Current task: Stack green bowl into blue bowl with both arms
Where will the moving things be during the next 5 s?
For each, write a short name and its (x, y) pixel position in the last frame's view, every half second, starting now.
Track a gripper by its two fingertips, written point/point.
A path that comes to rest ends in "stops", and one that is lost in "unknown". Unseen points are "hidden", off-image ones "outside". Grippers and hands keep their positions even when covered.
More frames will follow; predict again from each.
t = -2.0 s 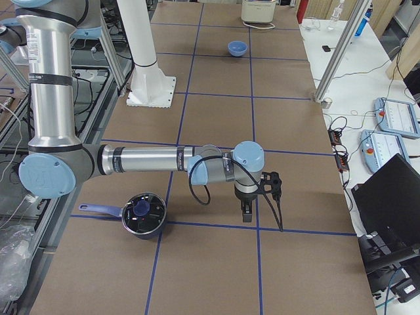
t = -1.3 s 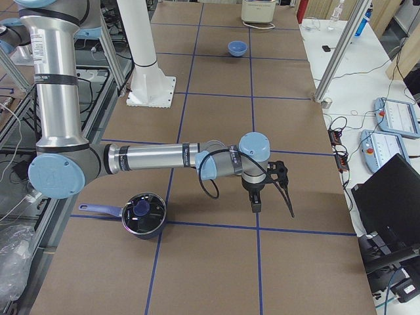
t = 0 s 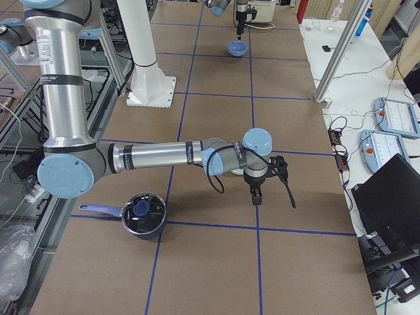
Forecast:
blue bowl: (238, 49) (239, 49) (240, 49) (238, 58) (236, 72) (232, 82) (228, 87) (224, 90) stops
robot's left gripper: (242, 33)/(240, 38) (243, 39)/(241, 43) (243, 42)/(243, 42) (246, 44)/(246, 44) (242, 60)/(242, 61) (230, 77)/(230, 77) (226, 80)/(226, 81) (227, 79)/(227, 81) (238, 63)/(239, 68) (248, 36)/(247, 41) (247, 9)/(244, 14)
robot's right gripper: (251, 181)/(255, 202) (251, 181)/(255, 202) (251, 181)/(255, 202) (251, 181)/(255, 202) (251, 181)/(255, 202) (251, 181)/(255, 202) (251, 181)/(255, 202) (251, 181)/(255, 202) (251, 180)/(255, 201) (250, 174)/(255, 193) (249, 158)/(254, 177)

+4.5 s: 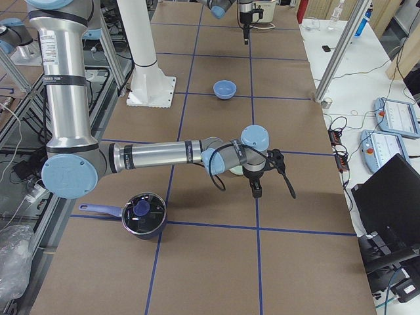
green bowl: (239, 162) (239, 162) (239, 162) (239, 163) (239, 163) (240, 163) (241, 155) (242, 148) (243, 134) (239, 101) (235, 85)
robot's left gripper: (248, 37)/(247, 42) (247, 11)/(244, 16) outside outside stops
robot's right gripper: (250, 174)/(255, 194) (249, 160)/(255, 178) (245, 152)/(250, 169) (242, 158)/(247, 174) (242, 163)/(247, 178) (243, 173)/(243, 175) (243, 172)/(243, 172) (243, 167)/(244, 168) (246, 144)/(246, 145) (242, 105)/(242, 106) (227, 86)/(227, 86)

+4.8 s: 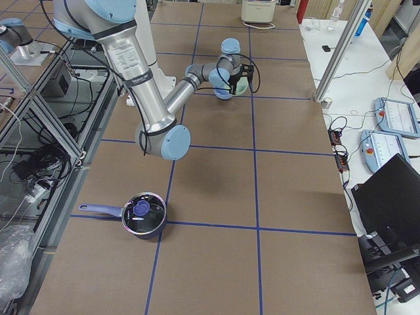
green bowl: (237, 85) (232, 85) (228, 86) stops
robot's right gripper: (234, 94)/(234, 94) (224, 85)/(224, 86) (224, 90)/(224, 91) (223, 93)/(223, 94) (223, 93)/(223, 94) (224, 93)/(224, 93) (227, 89)/(225, 97) (243, 93)/(243, 105) (262, 123)/(266, 138) (251, 172)/(256, 191) (229, 198)/(232, 220)

